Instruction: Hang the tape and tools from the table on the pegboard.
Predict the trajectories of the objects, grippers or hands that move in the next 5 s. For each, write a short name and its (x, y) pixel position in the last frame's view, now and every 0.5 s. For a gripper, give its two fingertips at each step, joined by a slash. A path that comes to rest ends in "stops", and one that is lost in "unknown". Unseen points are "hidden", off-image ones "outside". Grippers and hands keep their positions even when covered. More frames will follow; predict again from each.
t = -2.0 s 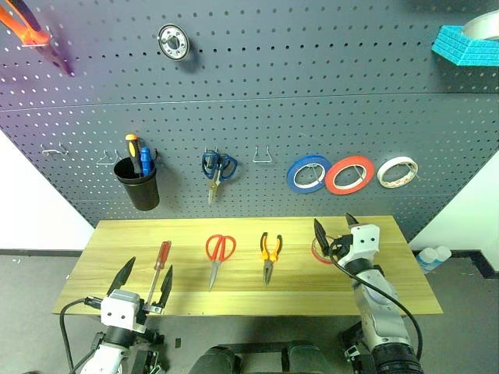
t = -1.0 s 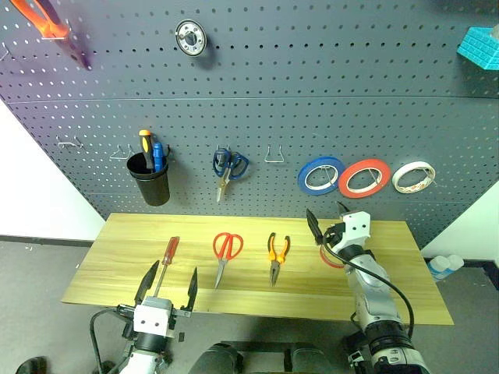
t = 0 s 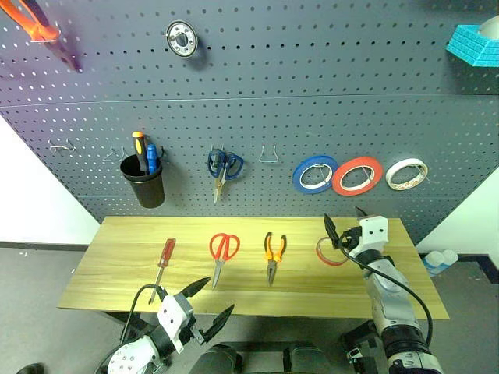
thin red tape roll: (332, 251) (333, 251) (334, 247) (337, 242) (338, 240) (338, 239) (338, 239) (334, 238) (330, 237) stops
orange and black pliers: (274, 256) (274, 256) (276, 252) (277, 247) (278, 244) (278, 243) (278, 243) (274, 243) (271, 243) stops
red-handled scissors: (222, 255) (222, 254) (224, 250) (224, 245) (224, 241) (224, 241) (223, 241) (221, 241) (218, 241) stops
left gripper: (211, 277)/(234, 304) (214, 277)/(236, 308) (214, 276)/(238, 307) (217, 284)/(242, 316) (218, 293)/(244, 326) (214, 288)/(242, 319) (214, 282)/(240, 313) (203, 260)/(226, 285) (193, 237)/(213, 257) (189, 236)/(206, 256) (188, 233)/(205, 258)
right gripper: (324, 213)/(356, 206) (320, 225)/(349, 215) (316, 239)/(341, 228) (318, 252)/(341, 240) (319, 254)/(341, 242) (319, 253)/(340, 241) (317, 252)/(339, 241) (315, 252)/(336, 240) (313, 252)/(333, 240) (311, 251)/(331, 240) (309, 253)/(328, 240)

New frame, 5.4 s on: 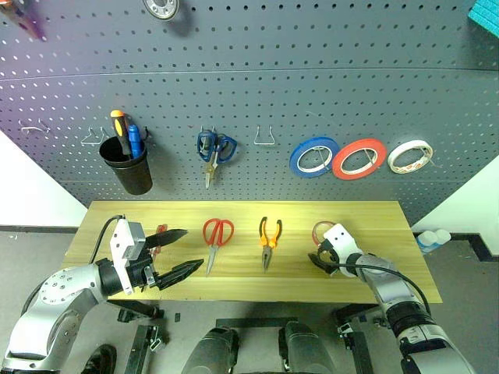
thin red tape roll: (327, 235) (326, 235) (324, 236) (338, 229) (377, 218) (386, 190) (390, 183) (369, 171) (358, 168) (355, 165) (352, 164)
left gripper: (188, 231)/(204, 259) (193, 229)/(211, 257) (196, 226)/(215, 254) (198, 217)/(215, 245) (203, 205)/(220, 232) (203, 196)/(221, 223) (211, 190)/(228, 217) (208, 196)/(226, 223) (208, 197)/(228, 223) (203, 199)/(223, 225) (199, 208)/(218, 234)
right gripper: (308, 254)/(326, 241) (311, 252)/(323, 243) (316, 249)/(320, 245) (324, 237)/(329, 234) (360, 220)/(367, 218) (365, 193)/(373, 192) (367, 185)/(375, 185) (348, 176)/(356, 175) (337, 173)/(346, 171) (325, 176)/(346, 169) (292, 200)/(310, 191)

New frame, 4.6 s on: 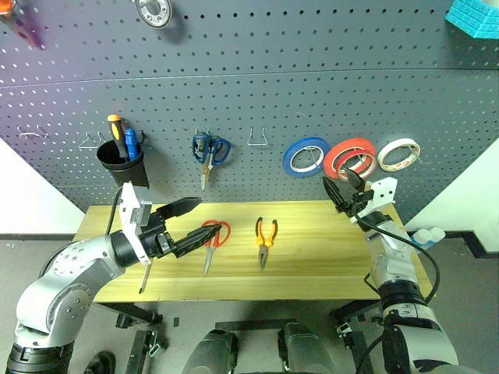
thin red tape roll: (355, 164) (352, 164) (367, 169) (371, 168) (373, 167) (375, 166) (375, 166) stops
orange and black pliers: (265, 242) (265, 242) (273, 242) (273, 242) (273, 241) (273, 240) (273, 239) (273, 238) (272, 238) (270, 234) (273, 232)
red-handled scissors: (213, 242) (213, 242) (221, 239) (221, 238) (221, 237) (221, 236) stops
left gripper: (202, 199)/(222, 225) (198, 210)/(217, 236) (186, 215)/(207, 240) (184, 216)/(207, 241) (181, 220)/(203, 246) (179, 225)/(200, 251) (179, 223)/(201, 249) (178, 223)/(200, 249) (177, 223)/(200, 249) (179, 219)/(203, 245) (182, 215)/(205, 241)
right gripper: (323, 176)/(345, 168) (284, 206)/(302, 196) (260, 231)/(276, 221) (263, 233)/(280, 224) (263, 235)/(282, 228) (263, 236)/(284, 231) (264, 236)/(283, 232) (264, 237)/(281, 234) (264, 238)/(278, 235) (262, 235)/(275, 232) (265, 234)/(278, 231)

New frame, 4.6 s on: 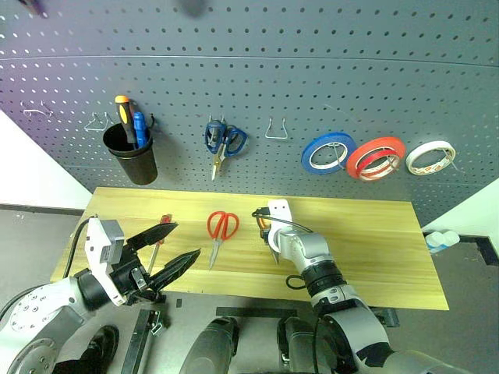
thin red tape roll: (377, 164) (379, 163) (380, 162) (378, 161) (370, 160) (363, 161) (358, 162) stops
orange and black pliers: (271, 234) (274, 232) (276, 228) (281, 215) (291, 199) (293, 169) (284, 136) (274, 109) (274, 92) (275, 93) (280, 86)
left gripper: (178, 224)/(200, 249) (183, 213)/(206, 239) (185, 206)/(209, 231) (183, 209)/(205, 233) (185, 206)/(206, 230) (182, 209)/(202, 233) (178, 214)/(197, 238) (178, 211)/(199, 235) (188, 197)/(211, 220) (193, 195)/(217, 218) (188, 204)/(212, 228)
right gripper: (262, 235)/(275, 232) (266, 234)/(278, 231) (269, 230)/(281, 227) (274, 217)/(287, 212) (284, 203)/(297, 197) (283, 176)/(298, 170) (273, 144)/(290, 138) (261, 116)/(281, 113) (261, 96)/(281, 96) (262, 97)/(282, 96) (266, 91)/(287, 91)

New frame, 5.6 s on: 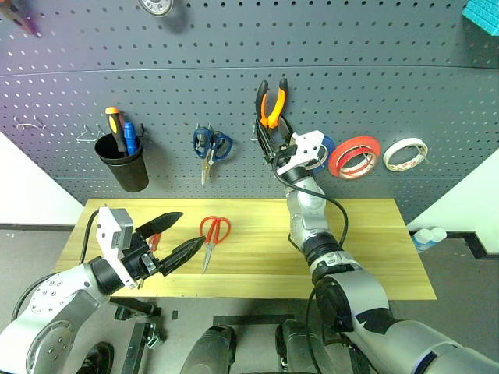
thin red tape roll: (357, 162) (357, 162) (356, 162) (358, 162) (357, 162) (359, 159) (364, 155) (365, 150) (360, 148) (355, 147) (356, 146)
orange and black pliers: (271, 114) (262, 126) (257, 131) (259, 131) (257, 130) (259, 127) (260, 121) (258, 115) (253, 115) (248, 115) (248, 115)
red-handled scissors: (212, 238) (212, 238) (212, 238) (213, 238) (212, 238) (212, 236) (211, 232) (210, 229) (207, 229) (205, 230) (198, 229)
left gripper: (183, 213)/(206, 237) (181, 212)/(205, 235) (180, 213)/(203, 236) (181, 211)/(204, 234) (183, 213)/(208, 231) (167, 231)/(203, 238) (160, 245)/(202, 244) (173, 247)/(211, 246) (180, 245)/(214, 244) (186, 243)/(209, 242) (186, 240)/(201, 241)
right gripper: (257, 119)/(278, 115) (249, 132)/(275, 123) (251, 129)/(283, 118) (271, 118)/(298, 110) (285, 171)/(306, 151) (285, 204)/(301, 175) (284, 222)/(299, 188) (288, 226)/(303, 192) (289, 225)/(304, 190) (289, 222)/(305, 187) (290, 221)/(305, 186)

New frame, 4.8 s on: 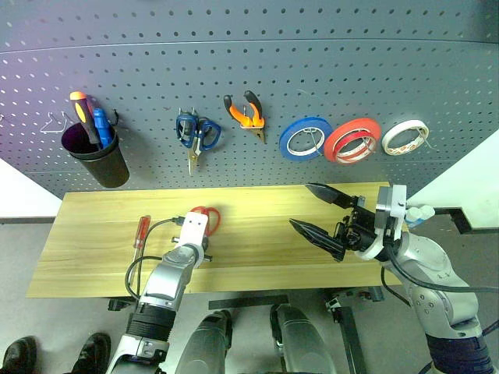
red-handled scissors: (203, 230) (195, 228) (197, 229) (198, 236) (198, 237) (197, 236) (193, 228) (186, 214) (187, 205) (192, 196) (195, 177)
left gripper: (188, 242)/(207, 241) (184, 239)/(196, 242) (186, 241)/(199, 243) (183, 248)/(201, 249) (185, 248)/(201, 248) (190, 246)/(200, 247) (185, 238)/(194, 239) (175, 224)/(183, 228) (176, 215)/(184, 219) (180, 204)/(190, 210) (181, 184)/(193, 193)
right gripper: (289, 219)/(305, 184) (291, 222)/(306, 187) (293, 218)/(309, 185) (292, 218)/(309, 185) (290, 217)/(307, 183) (288, 215)/(305, 183) (290, 216)/(306, 184) (293, 218)/(307, 186) (302, 235)/(310, 199) (308, 240)/(314, 201) (312, 223)/(320, 189)

